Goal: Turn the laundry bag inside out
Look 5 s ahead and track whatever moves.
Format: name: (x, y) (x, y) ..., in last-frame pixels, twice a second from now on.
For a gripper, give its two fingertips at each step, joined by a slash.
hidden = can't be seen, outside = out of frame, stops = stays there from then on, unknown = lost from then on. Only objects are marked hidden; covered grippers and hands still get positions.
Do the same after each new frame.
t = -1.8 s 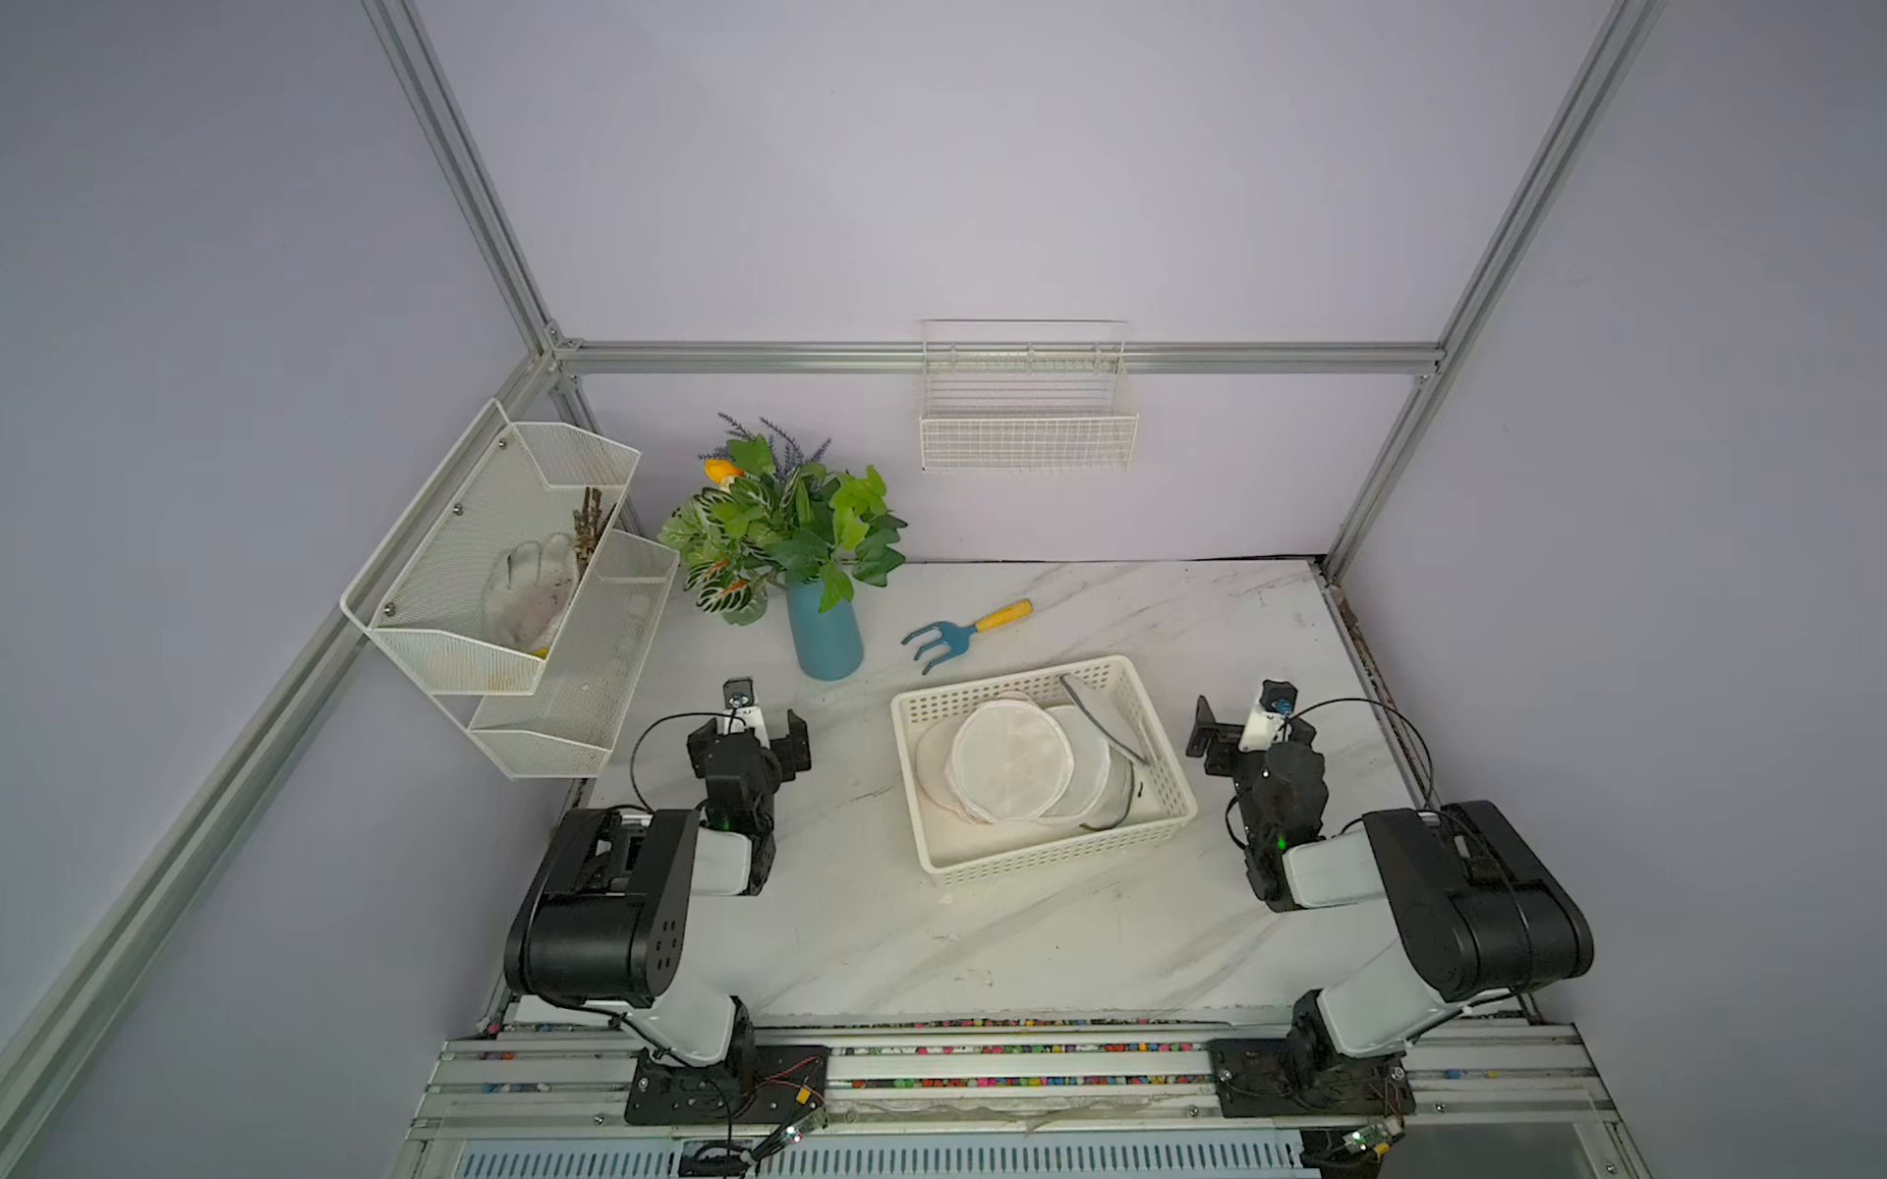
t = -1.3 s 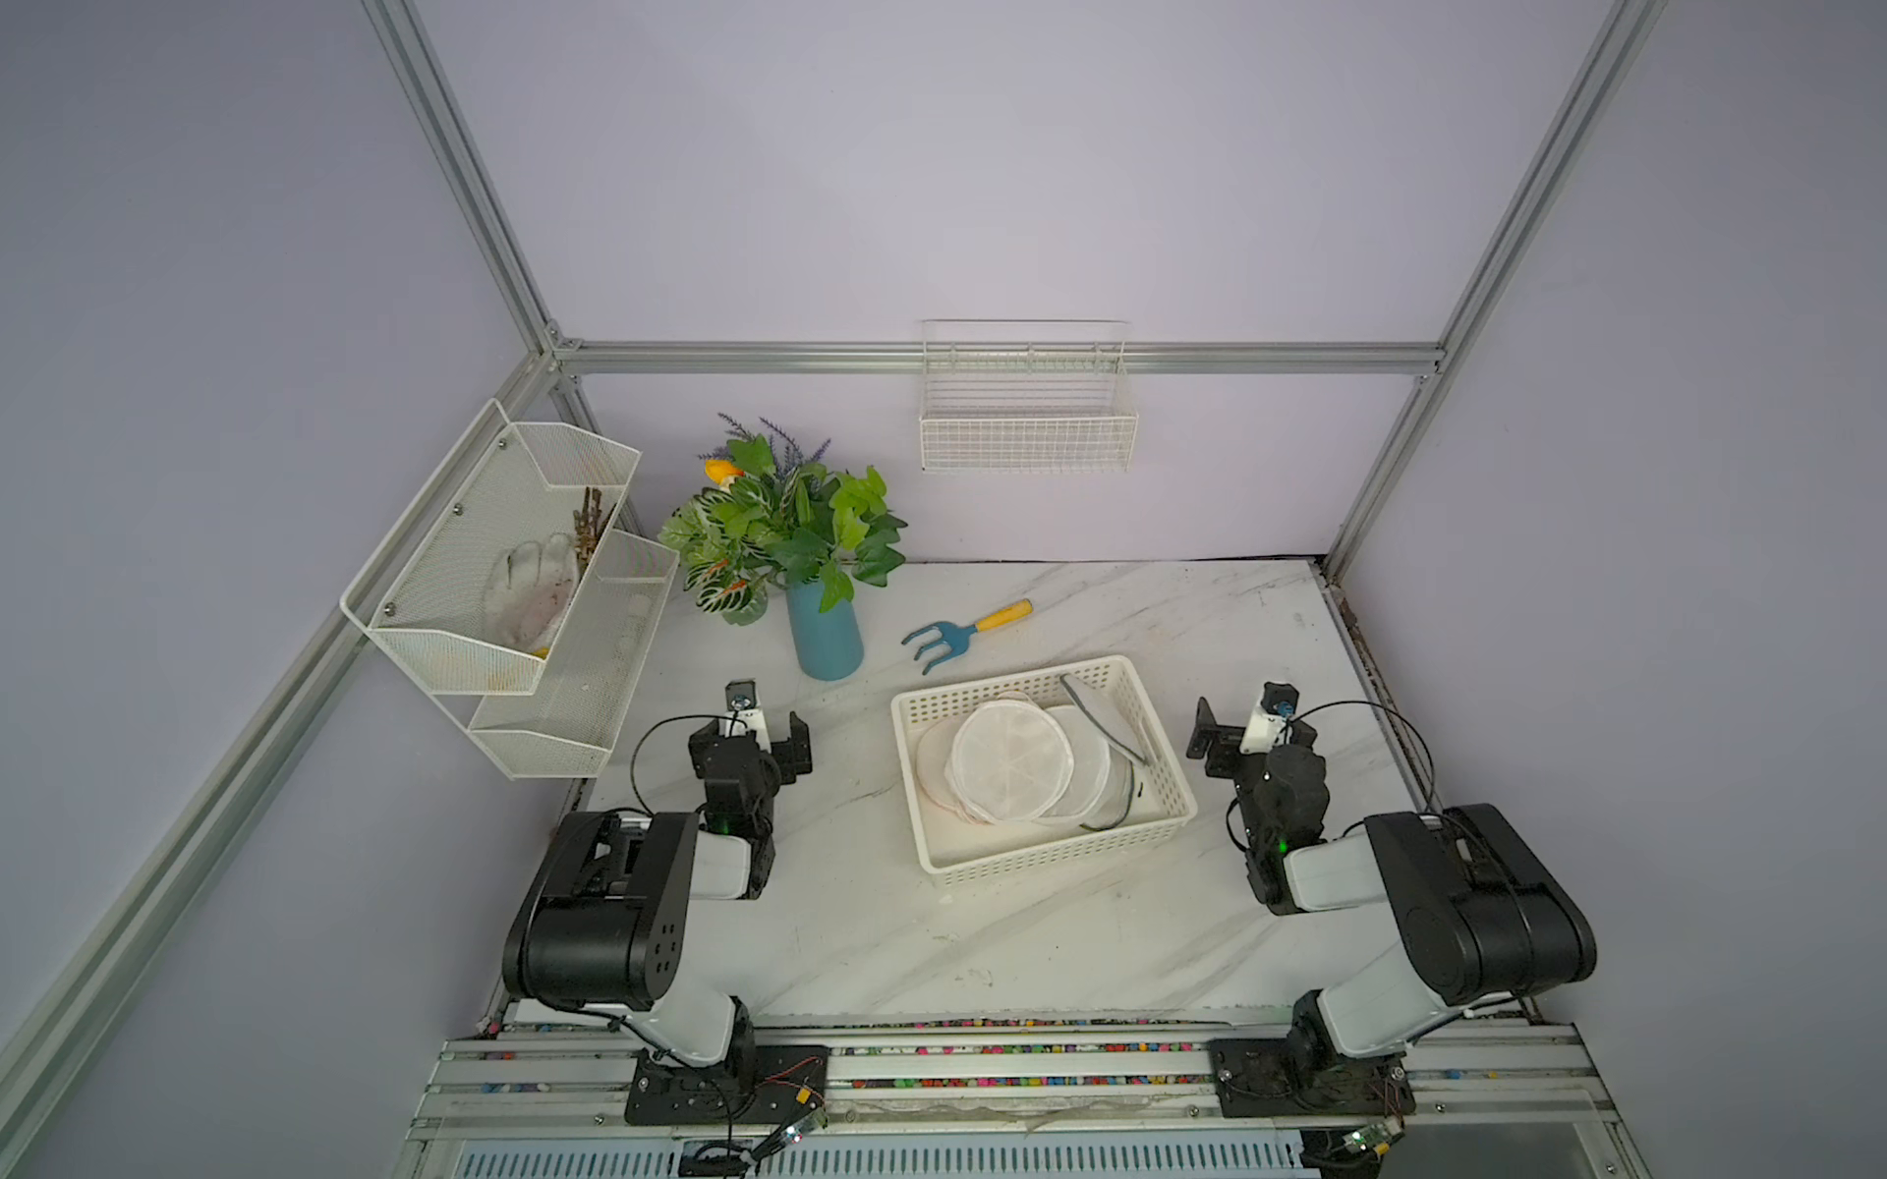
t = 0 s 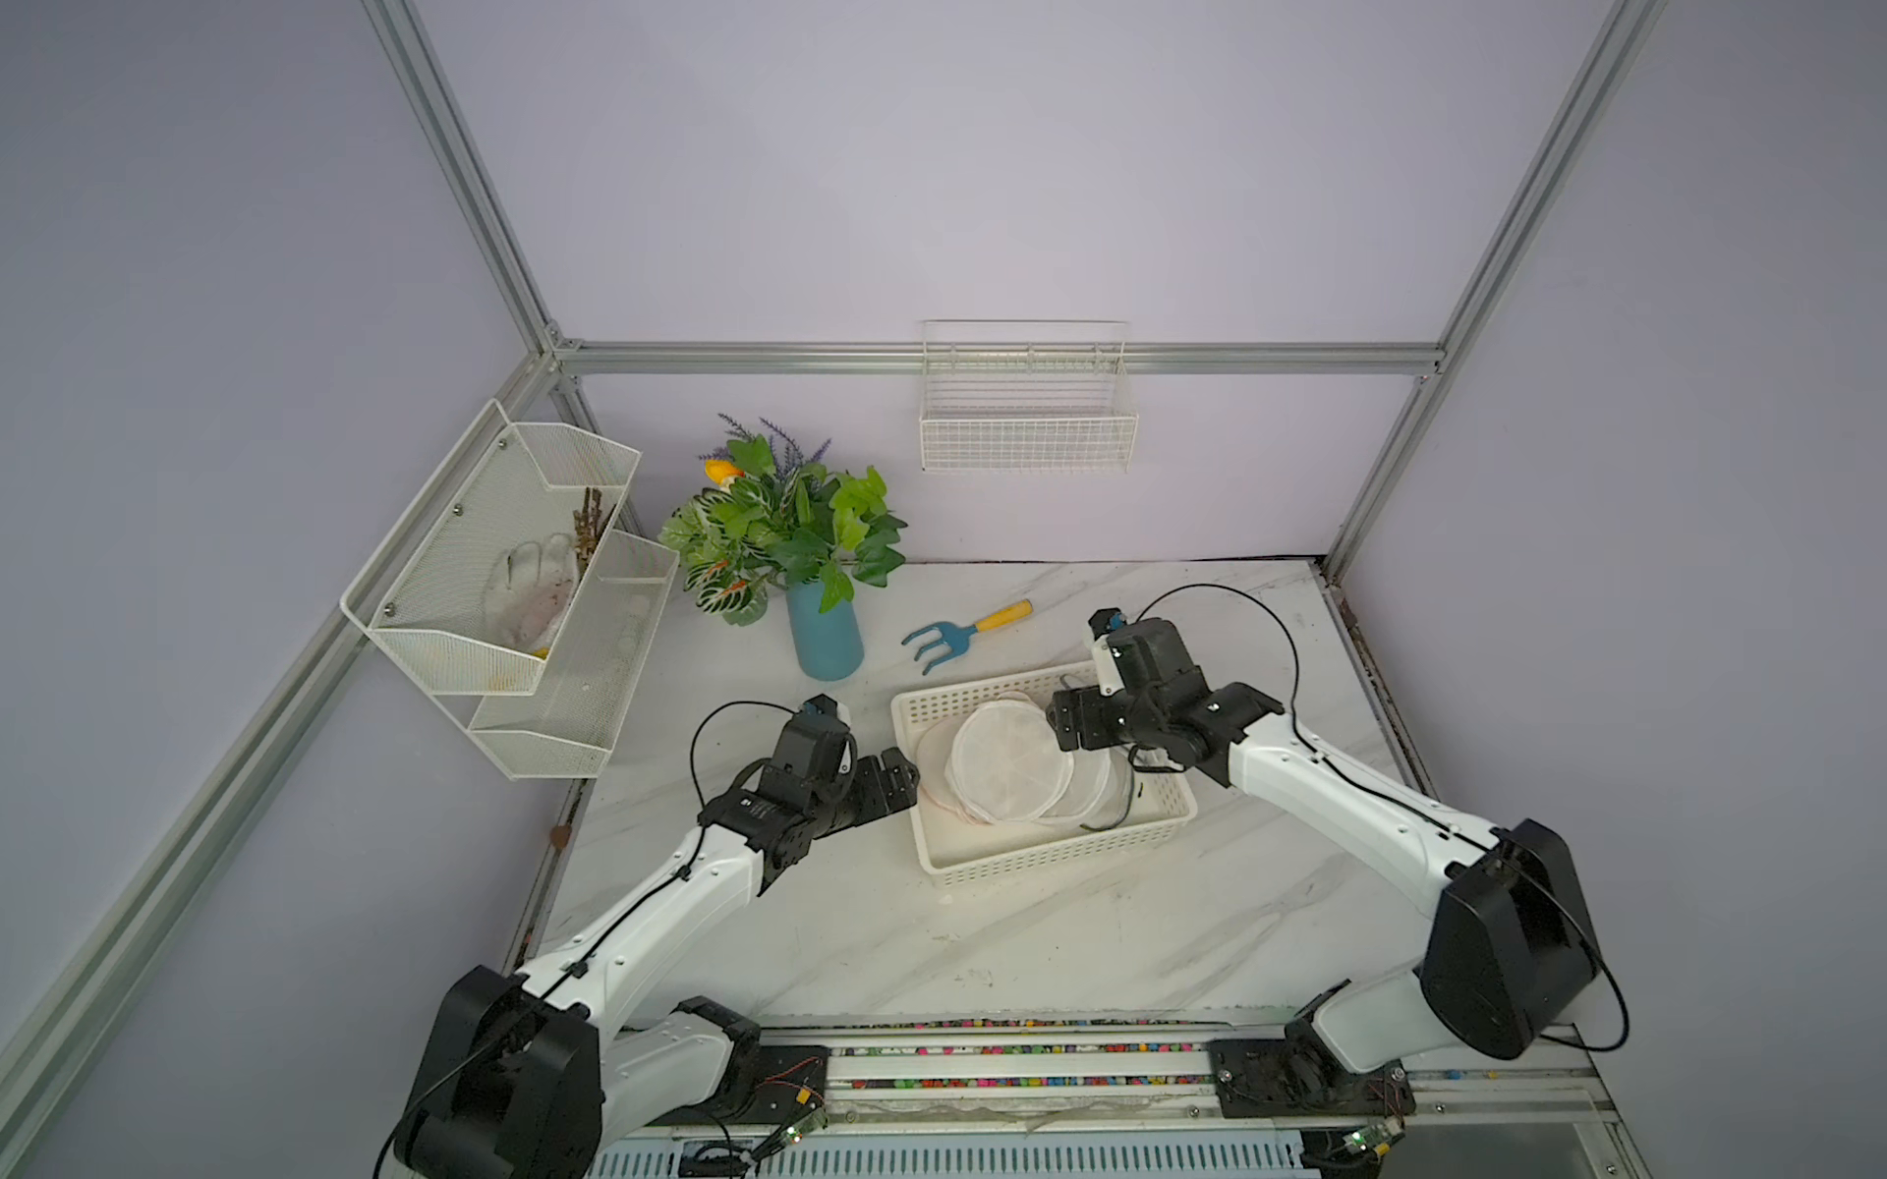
white mesh laundry bag with grey zipper: (1085, 755) (1100, 725) (1115, 696) (1174, 626) (1215, 561) (1062, 635) (918, 745) (908, 786) (897, 827) stops
white plastic basket: (1041, 766) (1053, 761) (1065, 757) (1080, 739) (1094, 719) stops
white mesh laundry bag with pale pink trim: (997, 760) (1006, 754) (1016, 748) (1037, 732) (1057, 713) stops
robot's left gripper: (854, 796)/(915, 773) (874, 809)/(917, 792) (914, 782)/(928, 777) (959, 727)/(972, 723) (949, 694)/(997, 682) (847, 656)/(913, 660) (702, 747)/(771, 718) (718, 789)/(780, 750) (736, 818)/(810, 773) (794, 879)/(854, 833) (847, 843)/(871, 824)
robot's right gripper: (1051, 712)/(1112, 702) (1083, 712)/(1101, 709) (1136, 660)/(1141, 660) (1246, 567)/(1251, 567) (1309, 517)/(1316, 518) (1146, 578)/(1150, 578) (983, 679)/(987, 677) (931, 740)/(935, 736) (932, 853)/(934, 847) (944, 884)/(945, 879) (943, 904)/(947, 872)

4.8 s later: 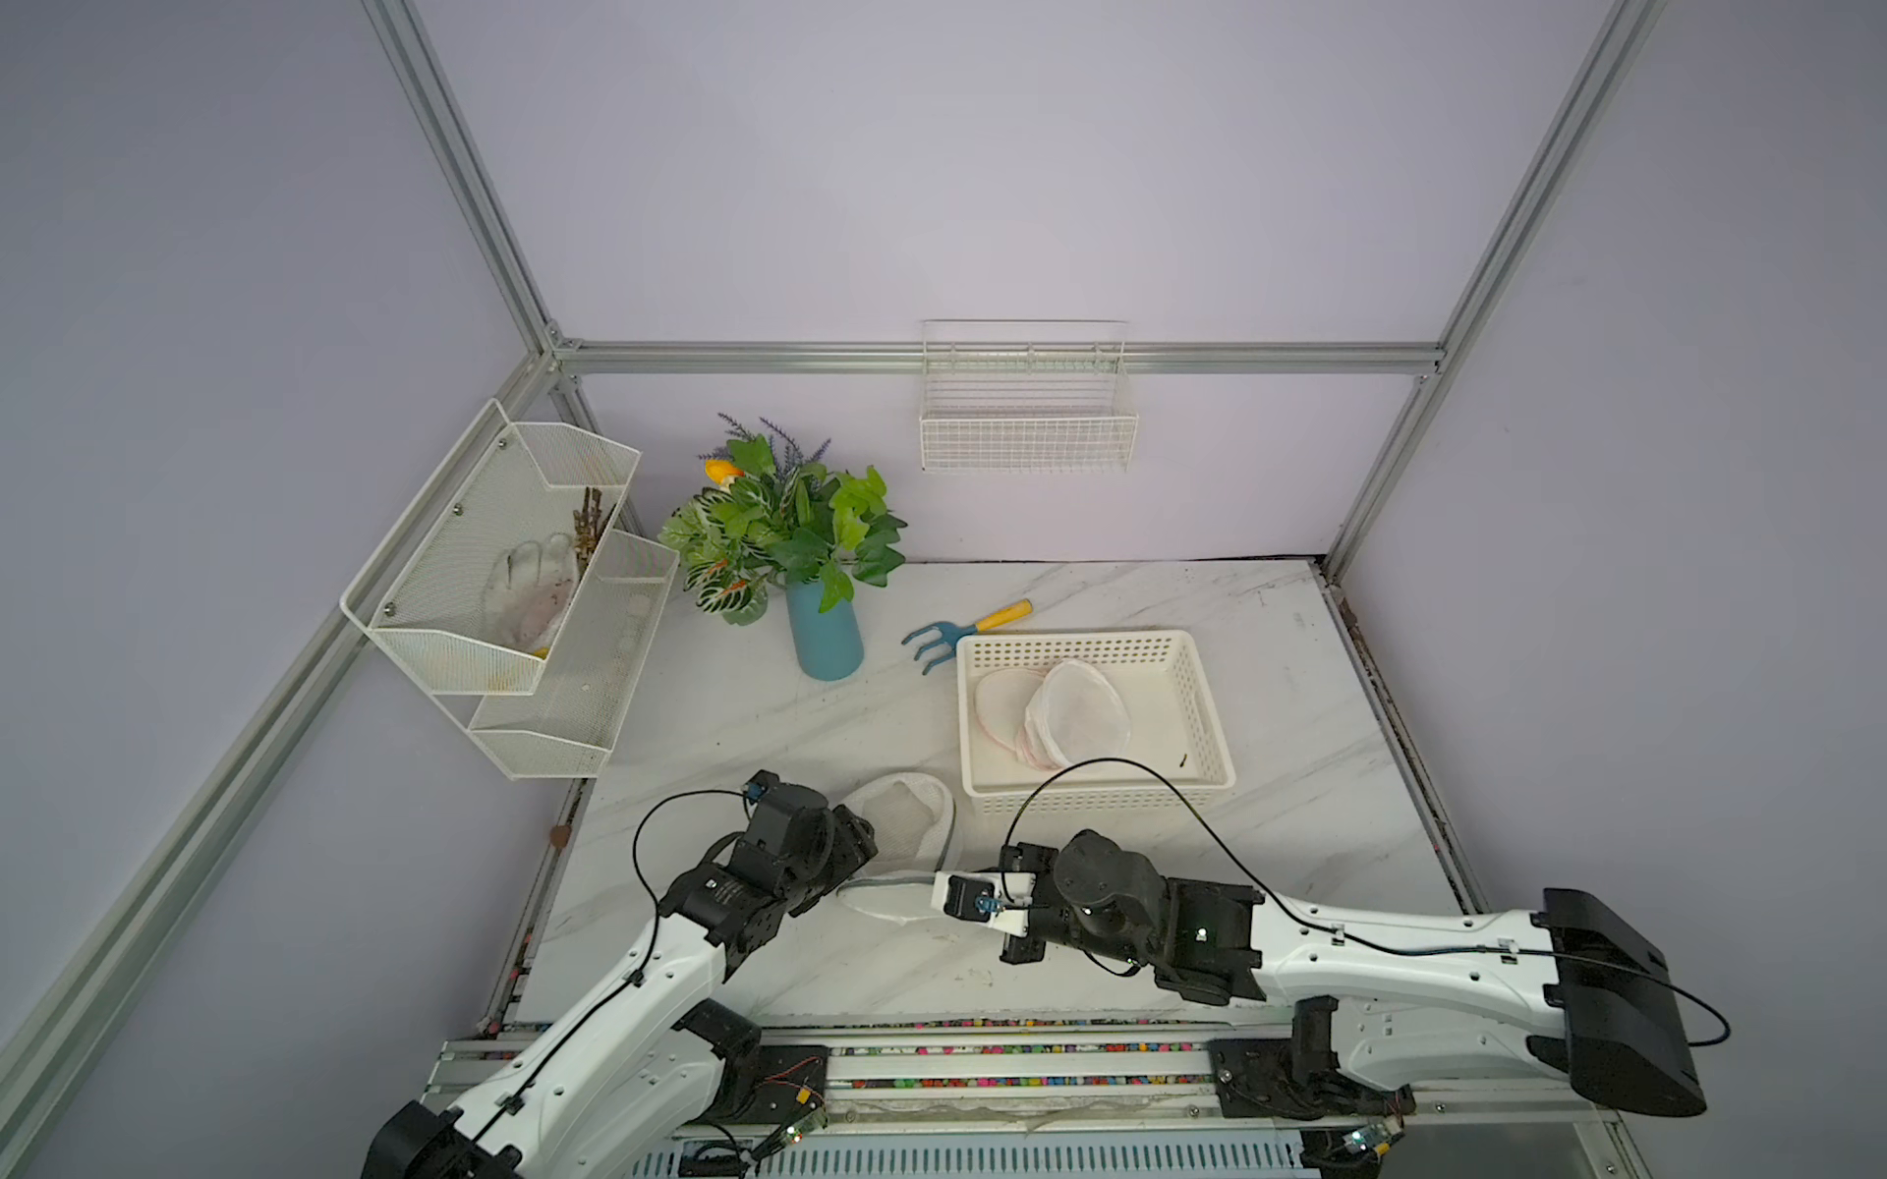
white mesh laundry bag with grey zipper: (893, 843) (907, 836) (920, 828) (922, 819) (924, 811) (926, 802) (923, 799) (925, 826) (944, 872) (962, 868) (976, 845)
robot's left gripper: (829, 862)/(869, 829) (868, 804)/(871, 802) (880, 760)/(882, 759) (912, 742)/(913, 742) (896, 727)/(898, 728) (914, 730)/(916, 731) (891, 743)/(893, 743) (849, 766)/(904, 783) (847, 751)/(912, 804) (880, 748)/(936, 811) (913, 761)/(941, 800)
robot's right gripper: (946, 886)/(947, 880) (933, 911)/(945, 849) (967, 793)/(1035, 741) (925, 805)/(985, 760) (945, 805)/(1000, 745) (936, 764)/(991, 717) (953, 729)/(956, 727) (936, 762)/(938, 759) (938, 789)/(940, 785) (963, 804)/(964, 799) (965, 778)/(967, 774)

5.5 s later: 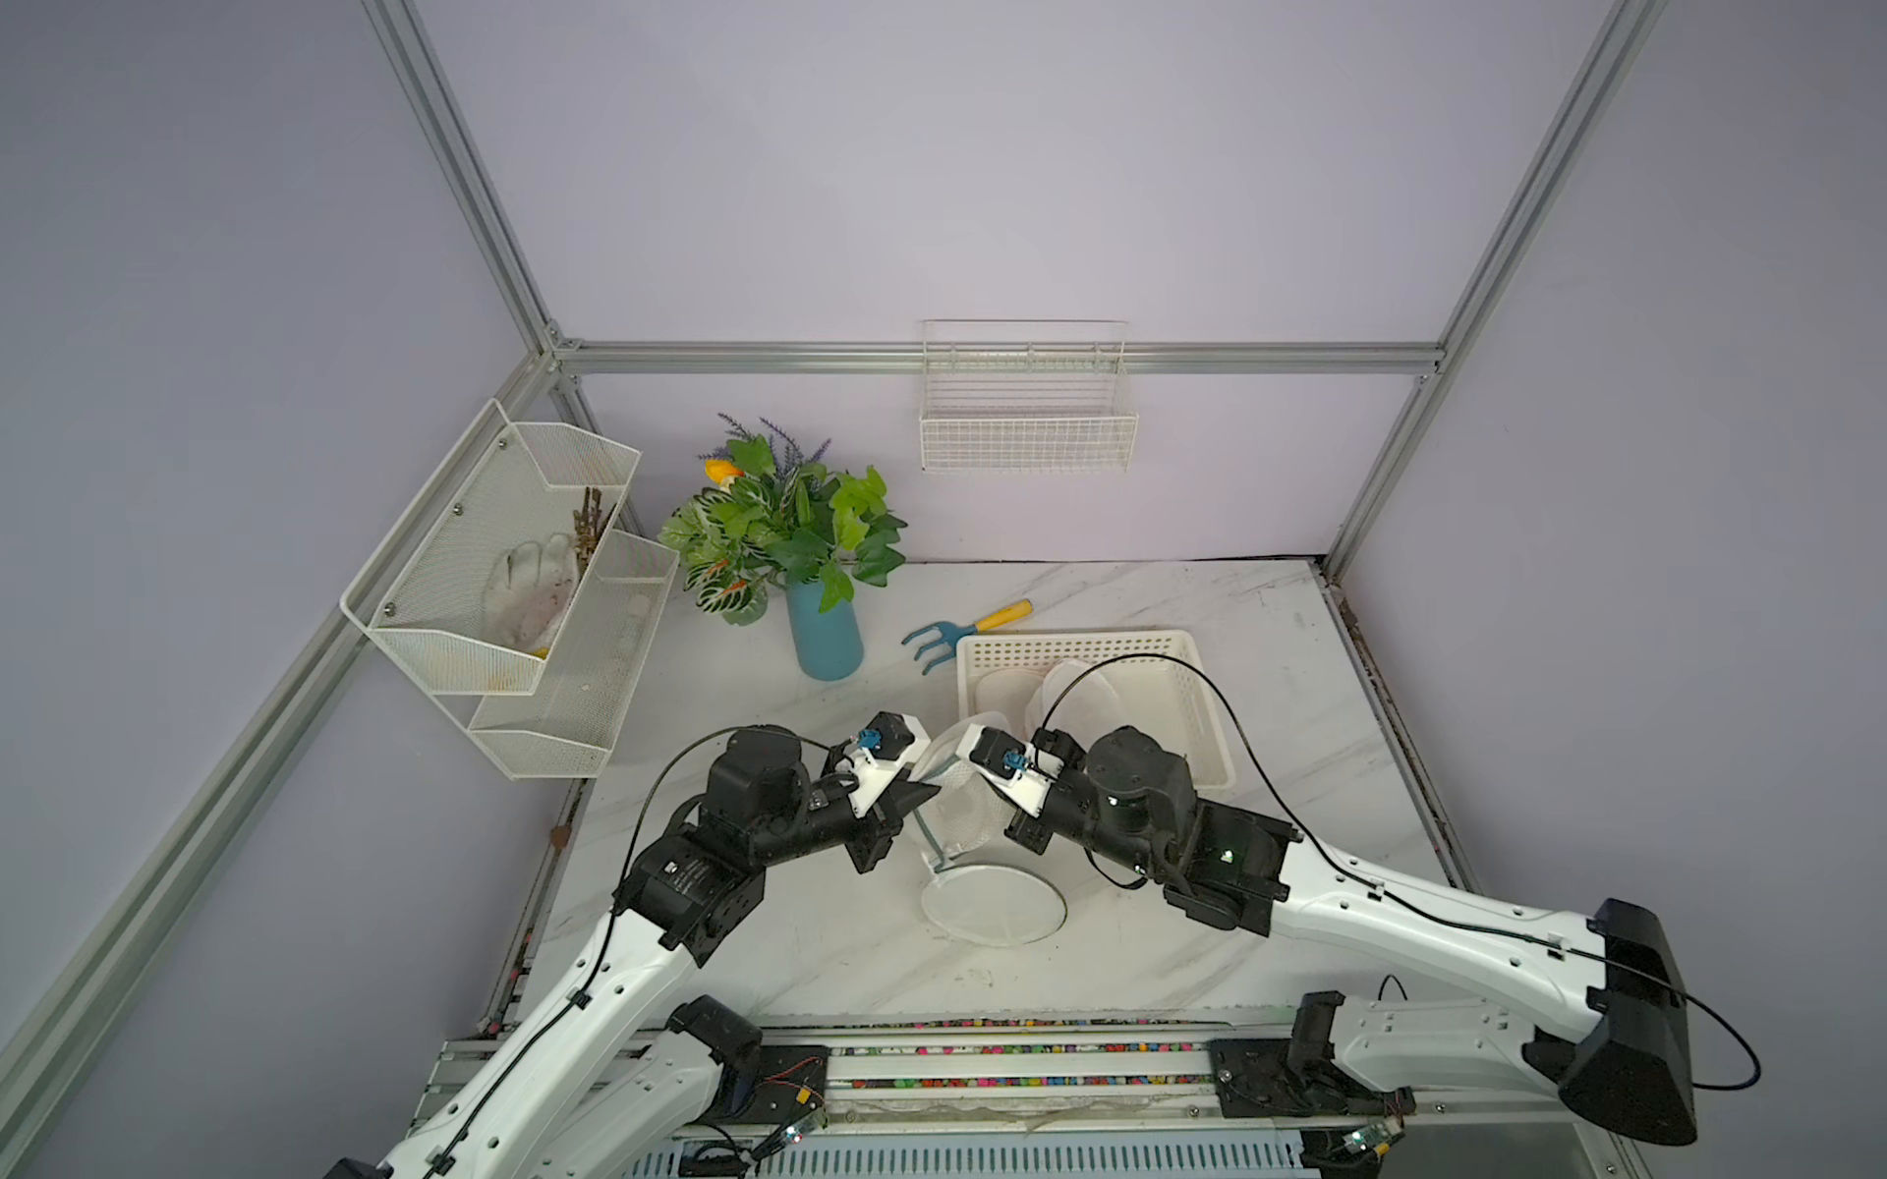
white mesh laundry bag with grey zipper: (979, 828) (979, 816) (975, 808) (964, 803) (949, 821) (953, 859) (969, 849) (975, 820) (974, 807) stops
robot's left gripper: (935, 782)/(937, 785) (931, 776)/(933, 778) (932, 773)/(934, 776) (939, 789)/(940, 792) (941, 832)/(941, 836) (927, 841)/(927, 845) (935, 814)/(936, 818) (944, 799)/(946, 802) (944, 791)/(946, 794) stops
robot's right gripper: (966, 759)/(968, 755) (999, 795)/(1034, 752) (1009, 760)/(1010, 759) (1015, 701)/(1017, 698) (964, 708)/(966, 704) (982, 765)/(1004, 730) (1008, 754)/(1036, 735) (987, 708)/(1018, 697) (1026, 751)/(1060, 732) (1067, 781)/(1097, 746) (1049, 741)/(1052, 737)

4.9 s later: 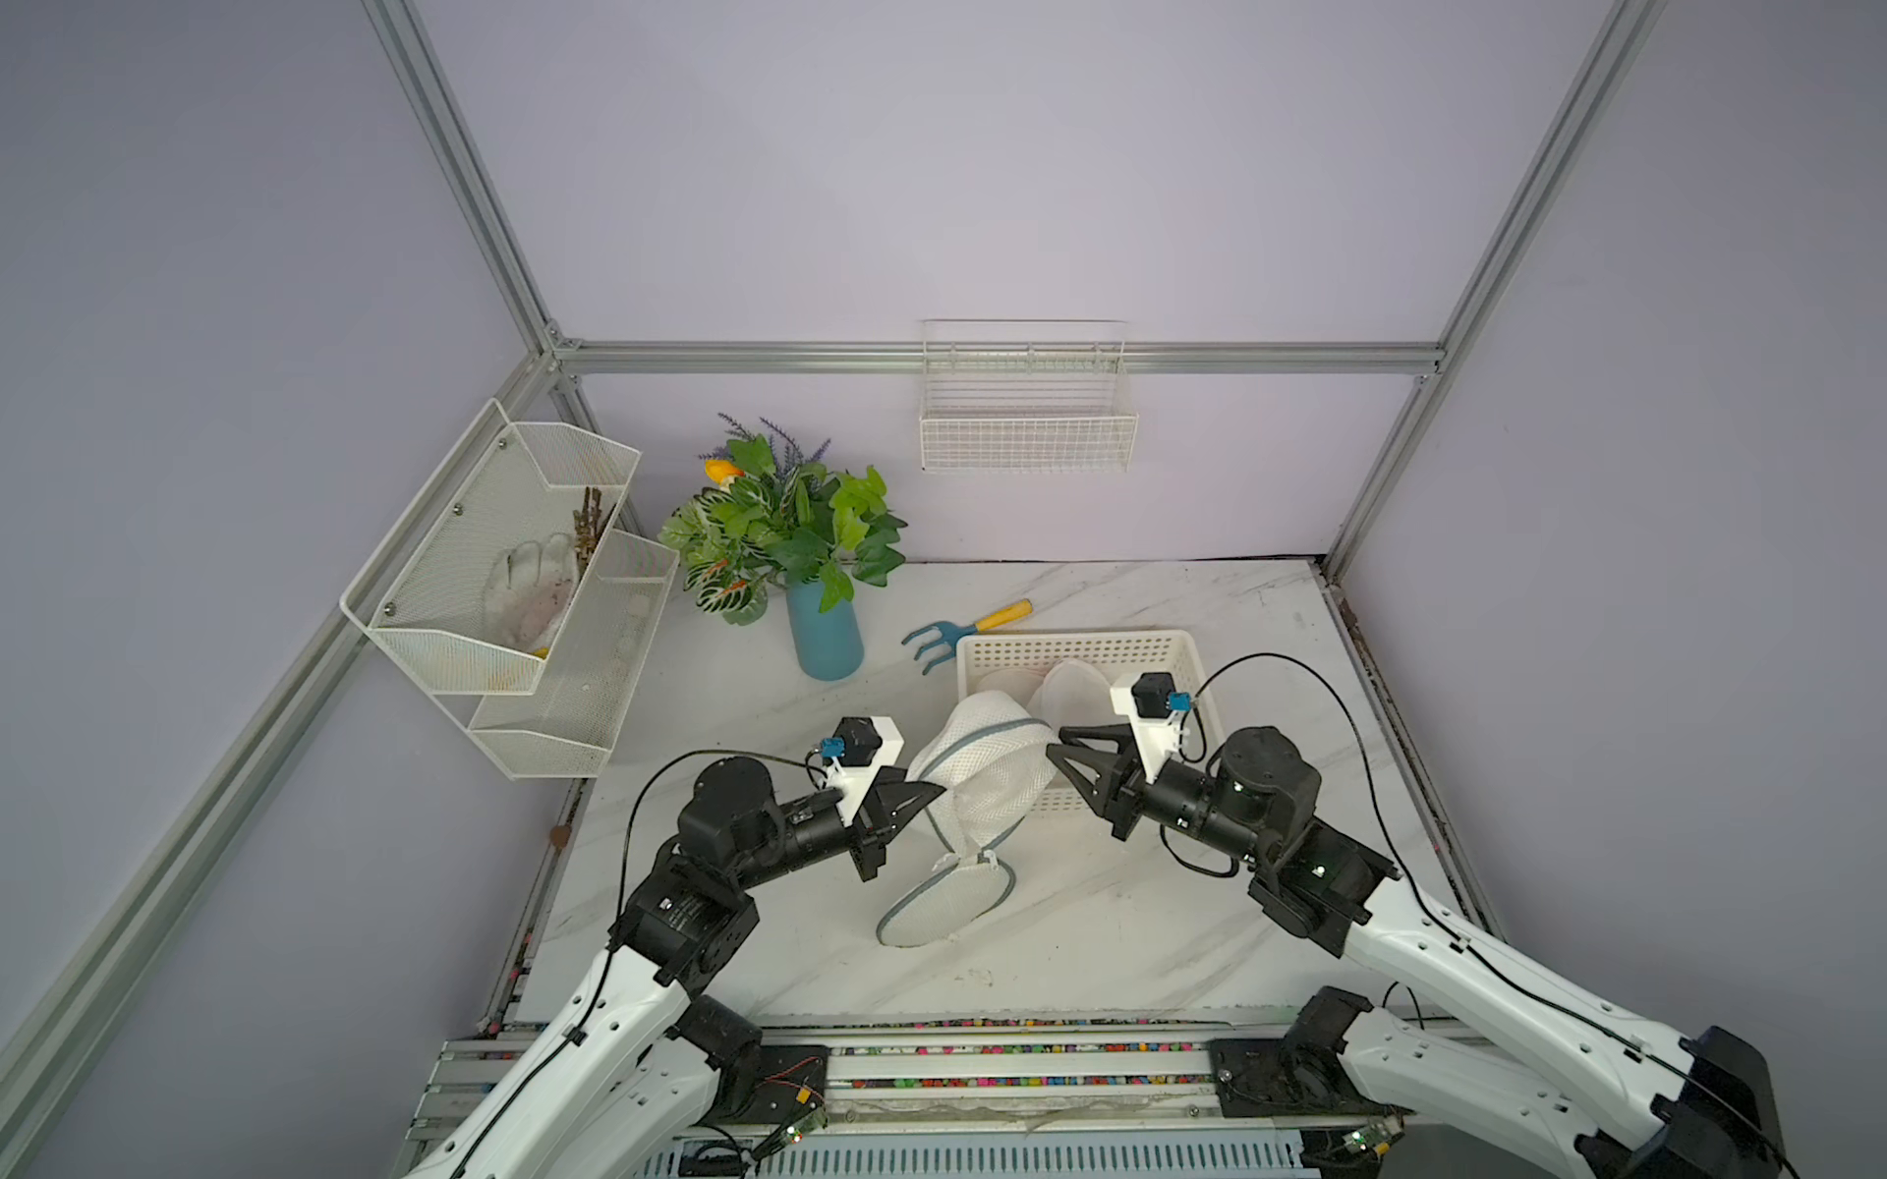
white mesh laundry bag with grey zipper: (976, 802) (983, 787) (977, 784) (970, 849) (970, 851) (994, 845) (987, 810) (987, 806) (995, 823) stops
robot's left gripper: (943, 779)/(944, 782) (945, 782)/(946, 785) (954, 807)/(955, 810) (948, 836)/(948, 839) (932, 808)/(934, 811) (950, 811)/(951, 814) (949, 808)/(951, 812) (954, 811)/(955, 814) (966, 819)/(967, 822) (968, 830)/(969, 833) (912, 764)/(954, 845)
robot's right gripper: (1047, 751)/(1060, 736) (1048, 698)/(1049, 696) (1010, 677)/(1011, 675) (982, 744)/(990, 733) (1010, 793)/(1033, 773) (1019, 755)/(1044, 740) (1035, 755)/(1070, 738) (1071, 780)/(1093, 742) (1023, 797)/(1026, 752) (1016, 809)/(1016, 797) (1017, 812)/(1017, 807)

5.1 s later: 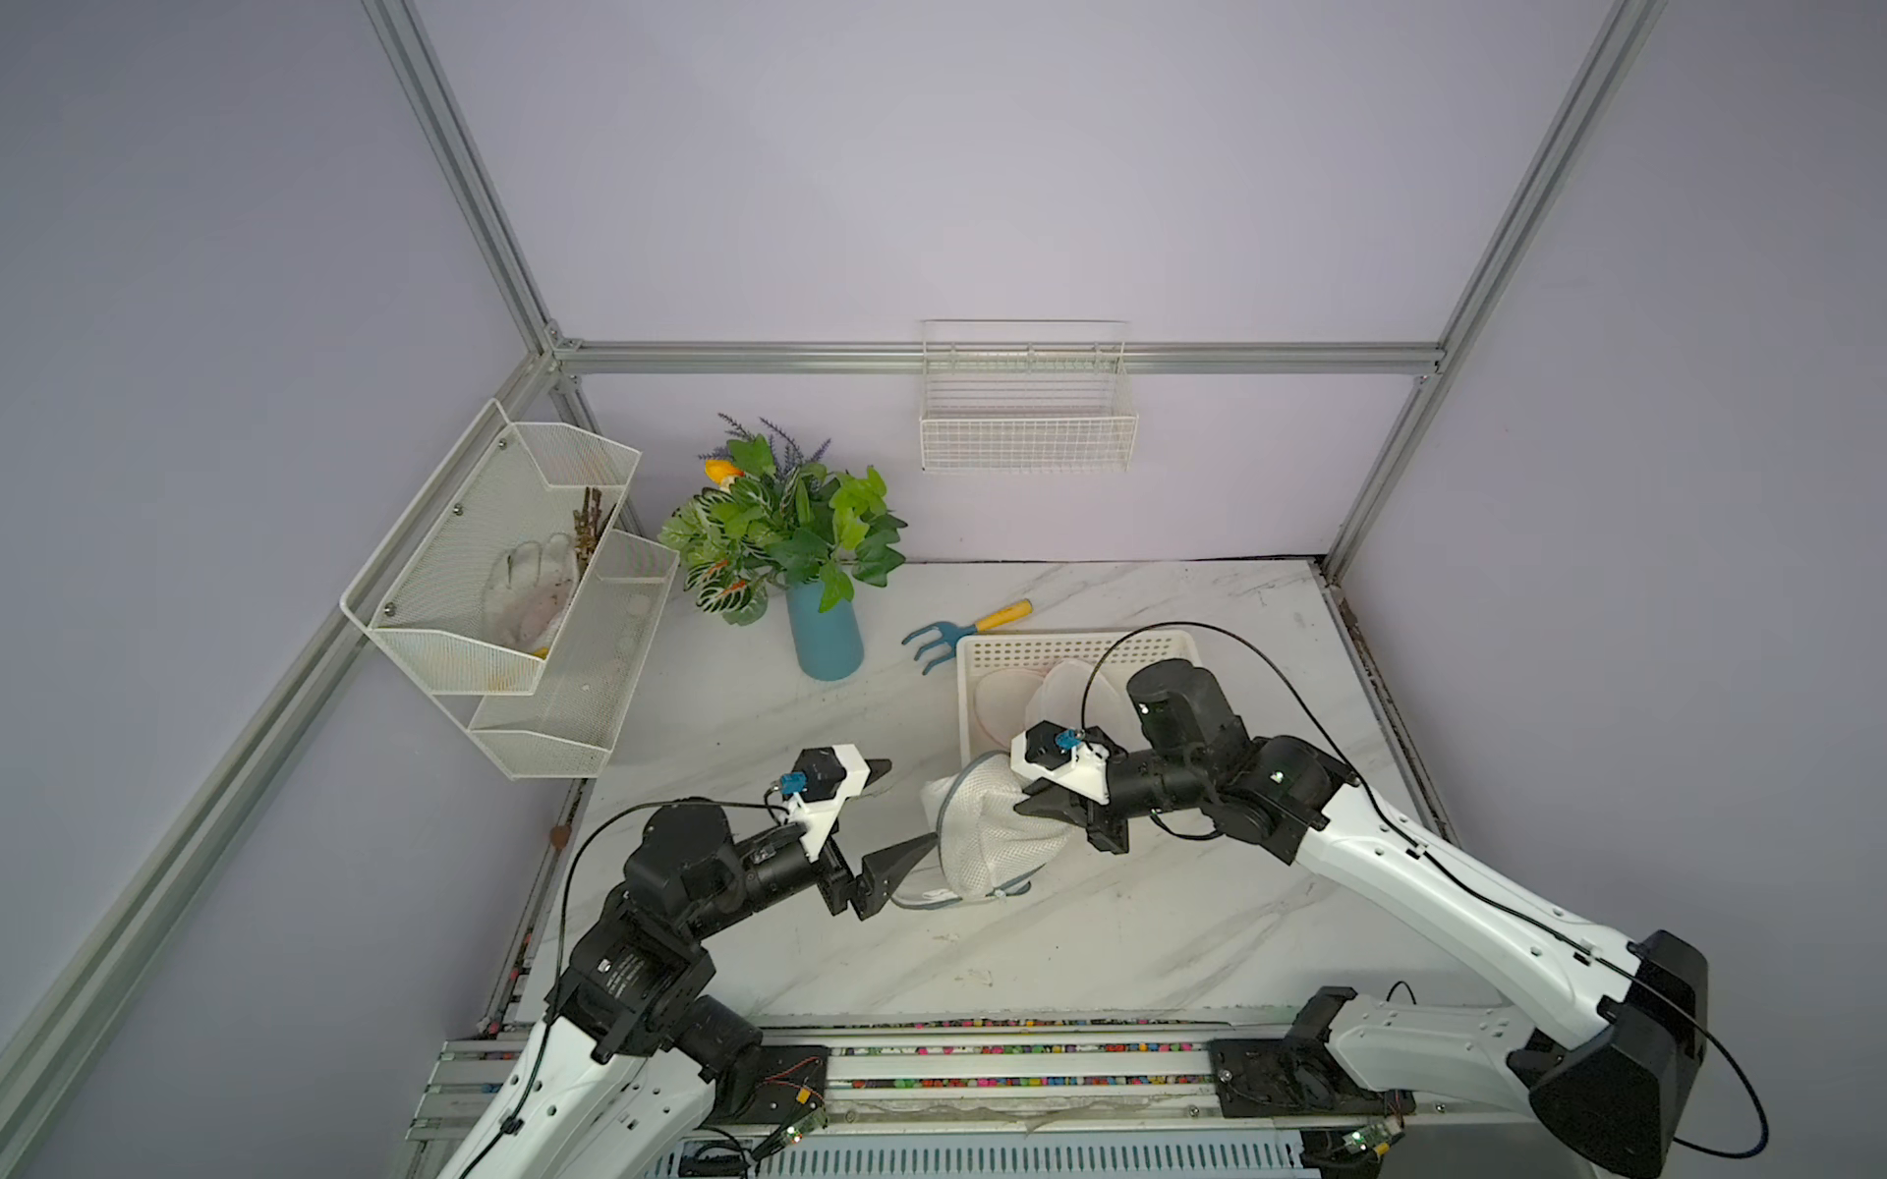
white mesh laundry bag with grey zipper: (994, 831) (979, 831) (981, 823) (983, 815) (985, 808) (981, 794) (978, 790) (967, 796) (968, 796) (980, 789) (970, 775)
robot's left gripper: (892, 766)/(936, 835) (920, 786)/(943, 811) (945, 800)/(946, 801) (920, 766)/(921, 767) (892, 744)/(904, 750) (859, 743)/(898, 767) (901, 753)/(932, 785) (917, 738)/(919, 740) (913, 729)/(922, 735) (886, 741)/(918, 764) (896, 721)/(925, 790)
robot's right gripper: (1018, 809)/(1018, 804) (1003, 808)/(1003, 803) (999, 803)/(999, 798) (1008, 818)/(1008, 813) (1037, 806)/(1038, 799) (1030, 779)/(1032, 773) (1017, 789)/(1018, 784) (1018, 789)/(1019, 784) (1010, 809)/(1011, 803) (1027, 769)/(1029, 764) (1003, 783)/(1005, 777)

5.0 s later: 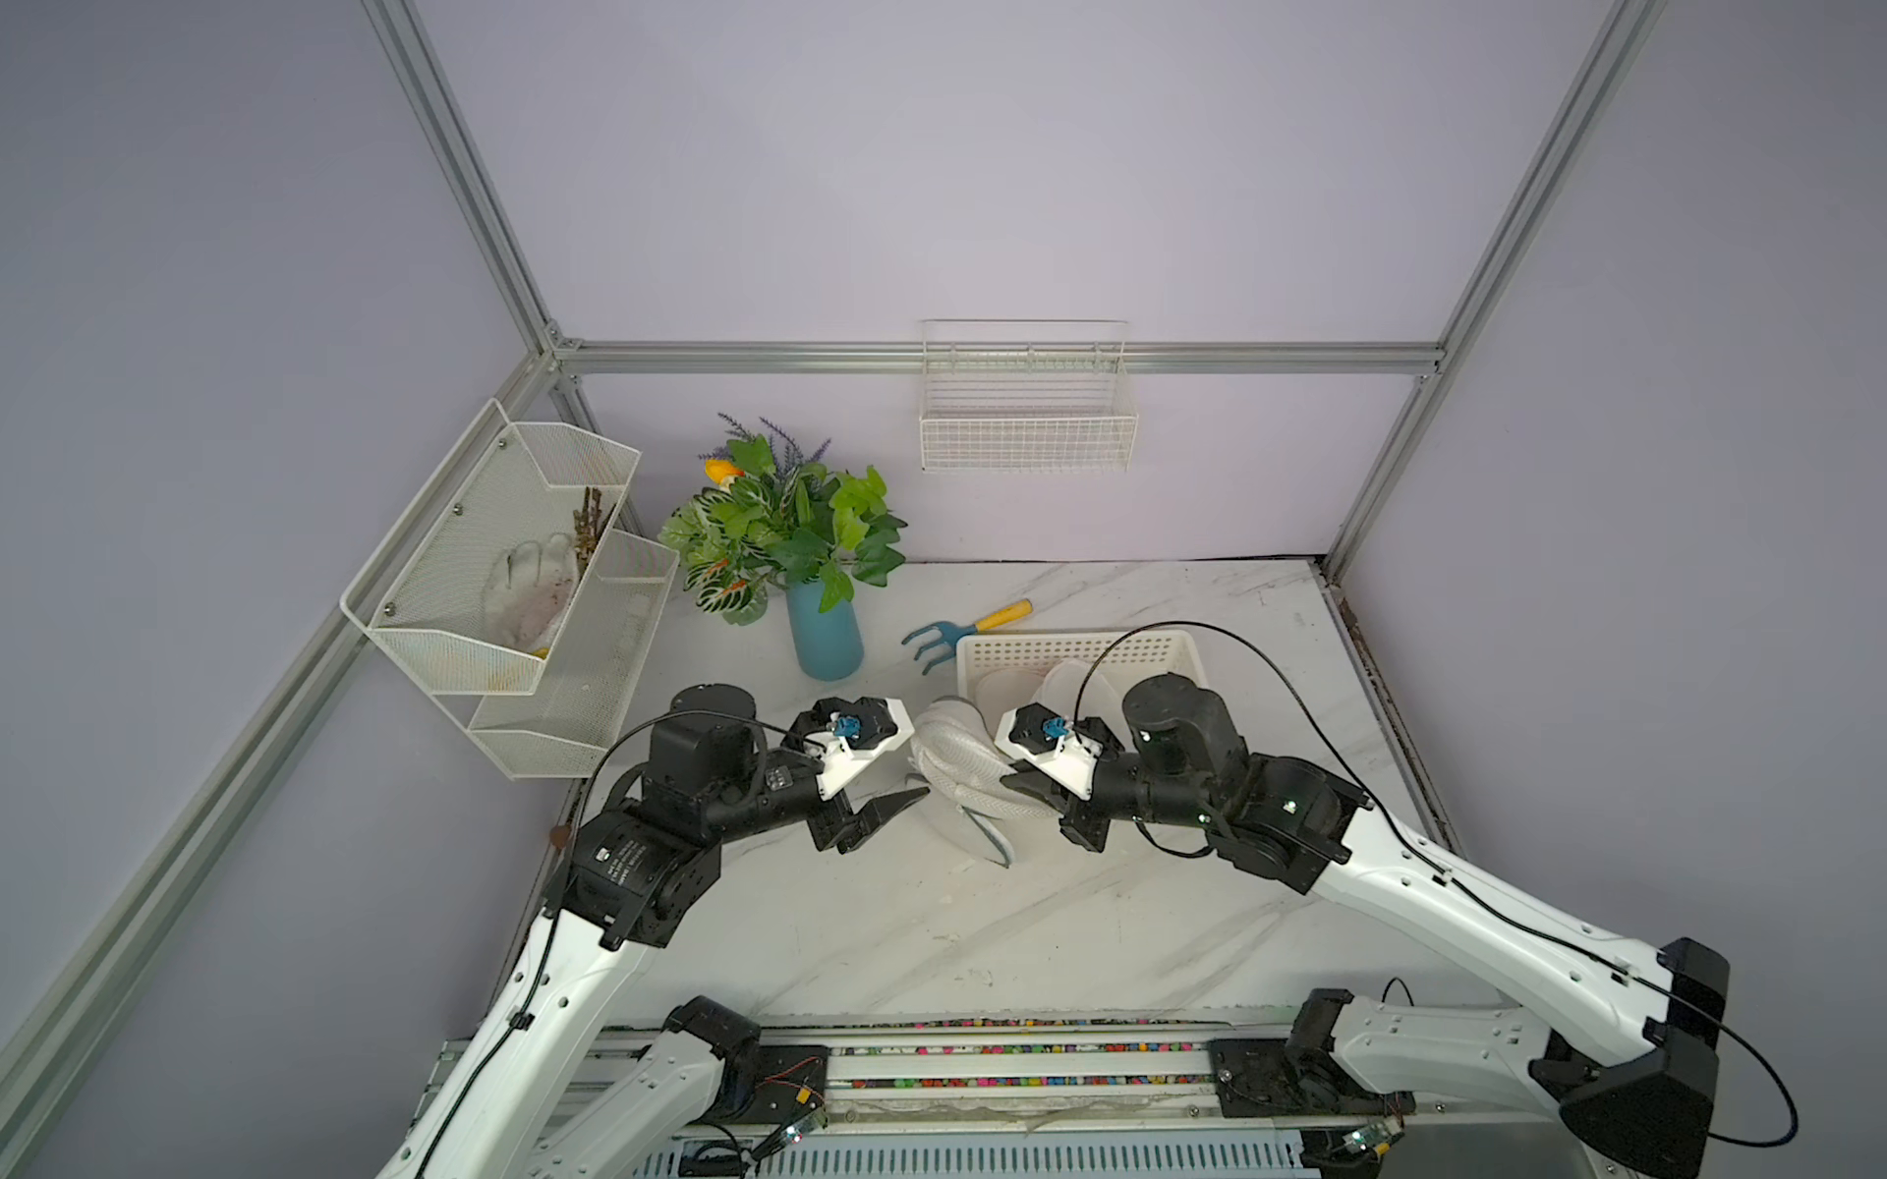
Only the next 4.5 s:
white mesh laundry bag with grey zipper: (970, 775) (957, 792) (949, 798) (950, 789) (960, 773) (971, 773) (981, 767) (953, 765) (925, 723) (904, 684)
robot's left gripper: (896, 721)/(925, 790) (943, 734)/(951, 795) (953, 770)/(953, 781) (942, 774)/(943, 777) (941, 761)/(942, 764) (943, 760)/(944, 764) (945, 772)/(946, 775) (933, 741)/(935, 744) (877, 681)/(879, 682) (860, 645)/(861, 645)
robot's right gripper: (1003, 783)/(1005, 777) (982, 798)/(983, 792) (981, 791)/(981, 785) (994, 759)/(1022, 718) (1024, 744)/(1052, 727) (1030, 723)/(1043, 718) (1045, 683)/(1047, 682) (1000, 737)/(1016, 728) (1024, 701)/(1048, 694) (955, 711)/(969, 709)

